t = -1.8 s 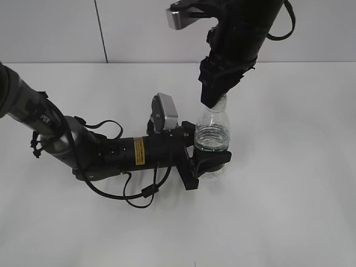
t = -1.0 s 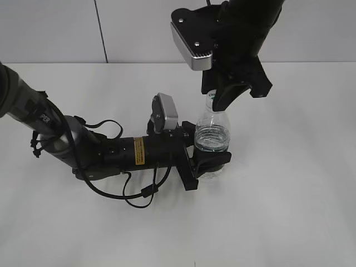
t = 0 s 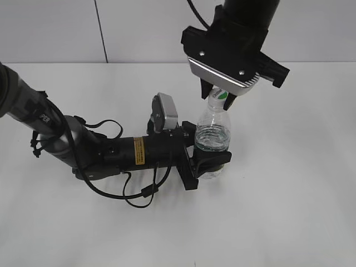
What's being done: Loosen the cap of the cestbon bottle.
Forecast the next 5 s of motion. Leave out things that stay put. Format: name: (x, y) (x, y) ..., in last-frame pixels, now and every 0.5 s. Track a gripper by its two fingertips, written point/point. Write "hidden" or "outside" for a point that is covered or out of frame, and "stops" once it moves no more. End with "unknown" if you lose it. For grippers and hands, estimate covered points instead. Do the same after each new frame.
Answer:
robot's right gripper: (226, 103)/(208, 95) (225, 104)/(210, 93) (224, 102)/(209, 74) (212, 75)/(223, 50) (204, 64)/(238, 57) (194, 79)/(228, 76) (197, 92)/(229, 86) (197, 98)/(227, 91) (202, 113)/(231, 104) (197, 103)/(226, 95) (199, 111)/(224, 103)

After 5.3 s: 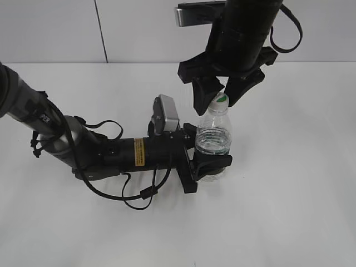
white and green bottle cap: (219, 101) (220, 101) (219, 101) (218, 100) (222, 83) (226, 58) (254, 44) (301, 40) (341, 87) (306, 119) (296, 140)
robot's right gripper: (200, 111)/(224, 103) (212, 105)/(227, 99) (213, 107)/(220, 96) (221, 108)/(214, 94) (227, 105)/(217, 92) (232, 69)/(224, 52) (242, 47)/(257, 38) (289, 44)/(307, 38) (333, 88)/(349, 85) (298, 121)/(312, 119) (287, 143)/(300, 141)

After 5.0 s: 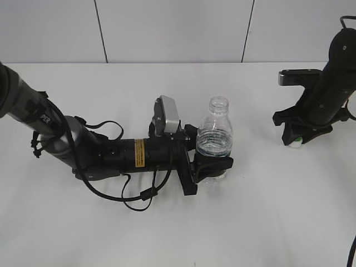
robot's left gripper: (224, 144)/(231, 160) (224, 144)/(231, 160) (224, 144)/(231, 160) (222, 144)/(231, 164) (228, 111)/(238, 132) (235, 65)/(247, 84) outside outside (14, 43)/(45, 43) outside/(8, 69) outside
robot's right gripper: (287, 142)/(300, 141) (287, 143)/(300, 141) (285, 145)/(306, 142) (286, 146)/(307, 143) (286, 147)/(307, 143) (287, 142)/(308, 139) (301, 107)/(325, 103) (317, 95)/(343, 91) (318, 97)/(344, 95) (313, 97)/(339, 94) (313, 96)/(339, 94)

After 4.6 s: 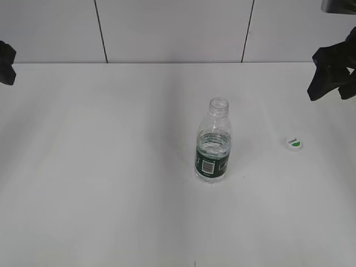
robot's left gripper: outside/(5, 74) outside outside outside stops
robot's right gripper: (313, 97)/(339, 94) (313, 96)/(339, 94) (313, 97)/(339, 95) (312, 96)/(338, 94) (312, 94)/(338, 92) (312, 94)/(338, 92) (340, 83)/outside outside outside stops

